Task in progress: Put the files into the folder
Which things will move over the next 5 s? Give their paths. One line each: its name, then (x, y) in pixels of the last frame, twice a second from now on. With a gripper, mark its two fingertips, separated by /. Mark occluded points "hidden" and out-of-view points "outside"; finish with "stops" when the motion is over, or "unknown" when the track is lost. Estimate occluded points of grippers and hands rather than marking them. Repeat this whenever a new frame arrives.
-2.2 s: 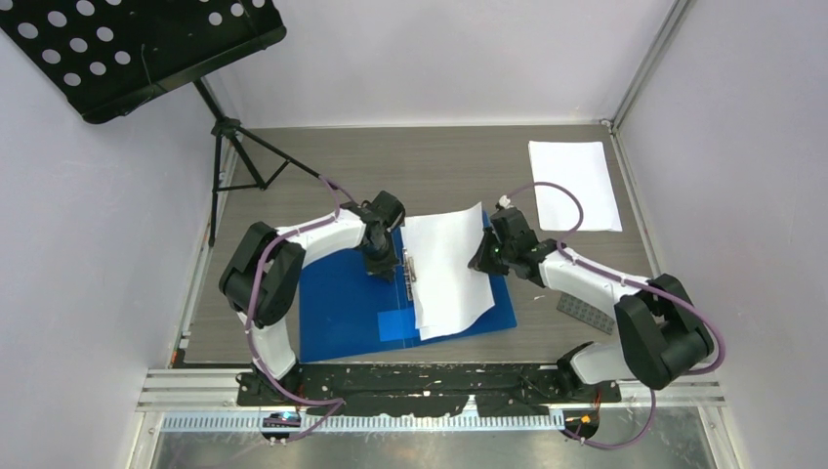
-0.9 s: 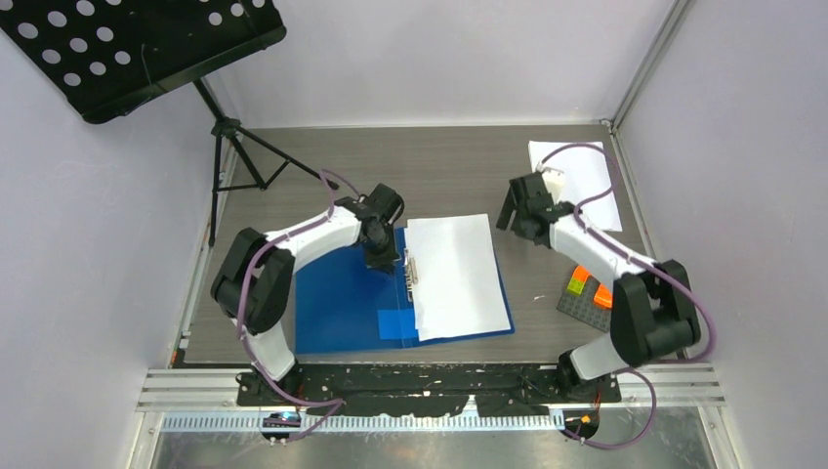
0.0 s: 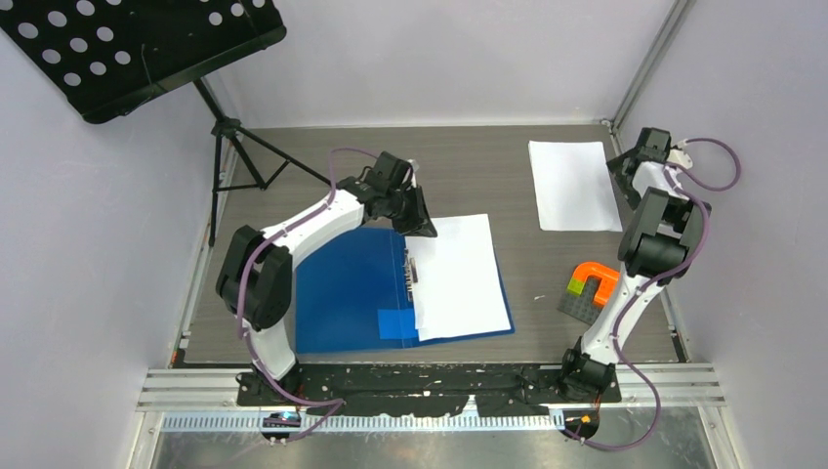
white paper sheet: (573, 185) (573, 185) (573, 185) (567, 184) (561, 187) (551, 192) (543, 195) (535, 198) stops
robot's left gripper: (434, 233)/(436, 232) (440, 228)/(442, 228) (444, 225)/(445, 225) (449, 221)/(450, 221) (452, 220)/(453, 219) (453, 219)/(454, 219) (451, 223)/(451, 222) (449, 229)/(450, 229) stops
robot's right gripper: (613, 173)/(629, 200) (601, 176)/(619, 202) (596, 182)/(617, 205) (579, 184)/(606, 201) (570, 191)/(599, 206) (551, 203)/(581, 218) (537, 218)/(564, 236) (525, 219)/(551, 239) (513, 230)/(537, 253) (513, 219)/(524, 250) (508, 221)/(507, 242)

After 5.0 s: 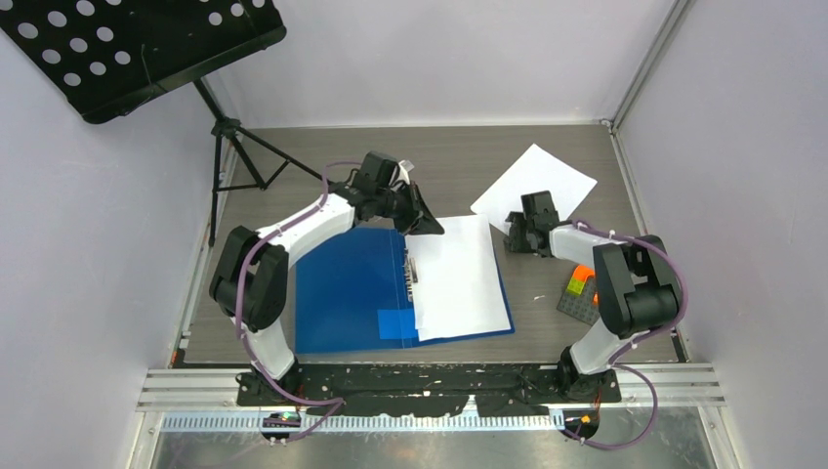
white paper sheet: (534, 198) (534, 198) (534, 198) (534, 198) (530, 193) (528, 187) (523, 182) (495, 177) (455, 270) (448, 272) (443, 270)
robot's left gripper: (443, 230)/(443, 230) (451, 204)/(454, 202) (468, 169)/(476, 162) (476, 181)/(483, 171) (483, 193)/(488, 186) (489, 198)/(493, 193) (458, 191)/(462, 186) (389, 234)/(395, 229) (387, 265)/(391, 262) (393, 270)/(395, 269) (393, 272)/(395, 271)
robot's right gripper: (507, 223)/(506, 240) (518, 218)/(526, 237) (552, 219)/(572, 247) (542, 209)/(563, 235) (531, 197)/(555, 219) (526, 199)/(543, 212) (536, 193)/(536, 194) (503, 189)/(503, 189) (473, 272)/(473, 272) (462, 277)/(462, 277) (453, 277)/(456, 278)

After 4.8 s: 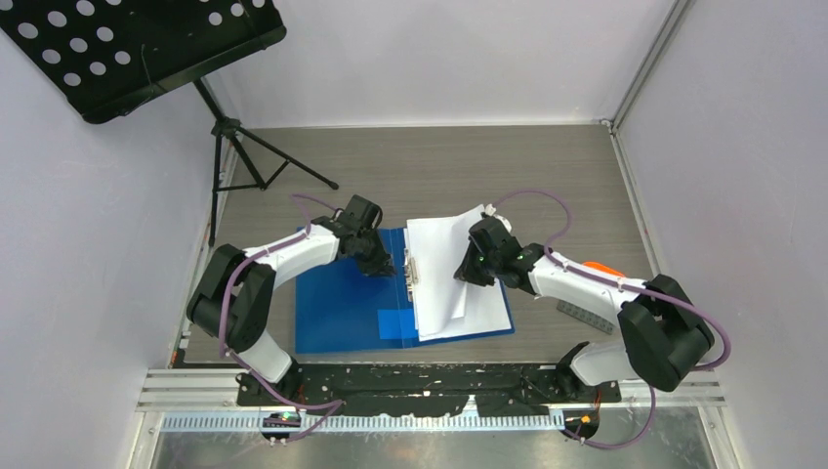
robot's left gripper: (393, 272)/(395, 270) (393, 272)/(395, 271) (393, 272)/(395, 271) (395, 267)/(397, 266) (402, 244)/(404, 243) (404, 240)/(406, 239) (404, 242)/(406, 241) (405, 243)/(407, 242) (406, 246)/(407, 246) stops
robot's right gripper: (455, 276)/(457, 276) (445, 273)/(463, 278) (448, 271)/(478, 275) (460, 274)/(487, 276) (468, 255)/(485, 257) (448, 262)/(453, 262) (476, 257)/(485, 258) (481, 265)/(492, 266) (474, 268)/(485, 269) (431, 253)/(440, 253) (427, 264)/(433, 264)

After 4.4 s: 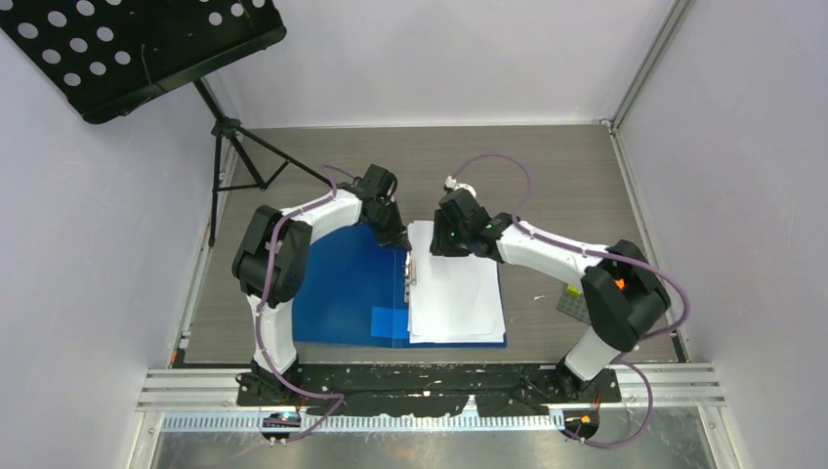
robot's left gripper: (409, 247)/(410, 246) (412, 248)/(413, 247) (412, 254)/(415, 253) (414, 268)/(418, 266) stops
robot's right gripper: (432, 249)/(443, 249) (428, 264)/(434, 264) (426, 263)/(432, 263) (424, 261)/(429, 262) (423, 261)/(428, 262) (417, 256)/(423, 256) (405, 282)/(412, 282) (410, 296)/(414, 295) (414, 301)/(418, 300) (404, 279)/(414, 280) (403, 281)/(412, 283)

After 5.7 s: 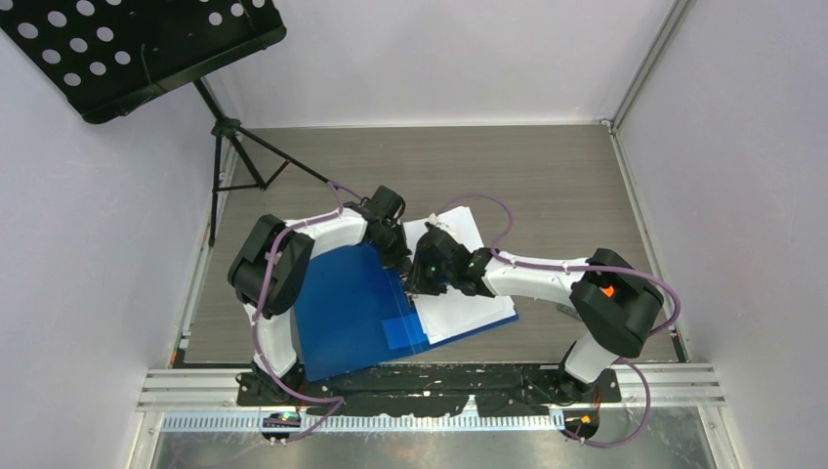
blue folder: (400, 291) (400, 293) (400, 292) (399, 291) (399, 291) (400, 291) (399, 288) (397, 286) (398, 286) (392, 280) (387, 276)
robot's left gripper: (413, 270)/(413, 270) (413, 270)/(413, 270) (413, 270)/(413, 270) (414, 269)/(414, 269) (413, 269)/(413, 269) (413, 269)/(413, 269) (412, 267)/(412, 267) (412, 266)/(412, 266) (412, 266)/(412, 266) (410, 261)/(410, 261) (397, 262)/(403, 260)
robot's right gripper: (404, 289)/(410, 290) (409, 295)/(410, 295) (413, 298)/(414, 298) (413, 299)/(414, 299) (410, 297)/(412, 298) (417, 297)/(418, 297) (416, 297)/(418, 297) (415, 294)/(416, 294) (419, 297)/(421, 297) (410, 293)/(411, 293) (402, 290)/(403, 290)

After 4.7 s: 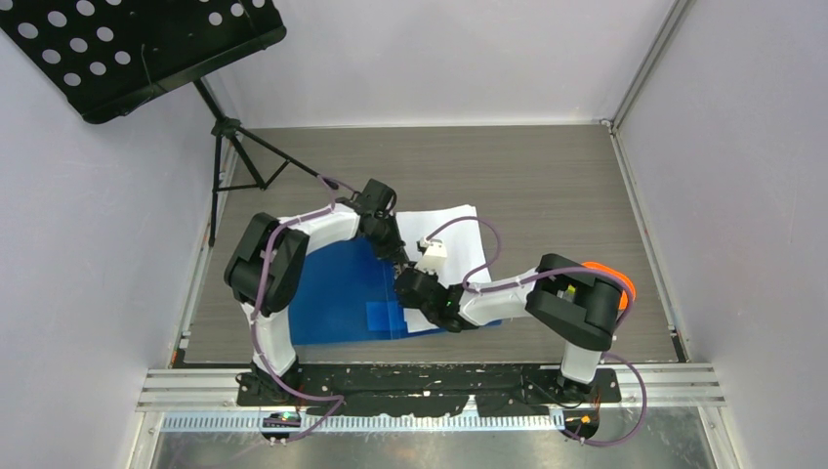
blue folder: (388, 277) (386, 276) (385, 274) (388, 273) (389, 273) (397, 273) (407, 276) (409, 282) (405, 283) (405, 278) (405, 273)
white paper sheet: (445, 269) (443, 269) (442, 268) (442, 268) (442, 271) (450, 274) (462, 271) (463, 261) stops
white paper sheet: (444, 267) (443, 266) (442, 266) (442, 266) (443, 268) (451, 271) (461, 268) (462, 259) stops
robot's left gripper: (406, 260)/(407, 259) (393, 262)/(399, 260) (387, 263)/(389, 263) (391, 267)/(392, 267) (392, 269)/(392, 269) (394, 270)/(394, 270) (410, 277)/(410, 277) (413, 274)/(413, 274) (389, 271)/(397, 270) (288, 286)/(310, 268) (301, 299)/(311, 279)
robot's right gripper: (405, 291)/(406, 291) (401, 289)/(402, 289) (401, 289)/(402, 289) (401, 289)/(402, 289) (402, 289)/(402, 289) (399, 286)/(401, 286) (417, 287)/(423, 287) (438, 297)/(450, 296) (435, 277)/(446, 276) (463, 264)/(472, 264) (466, 264)/(474, 264)

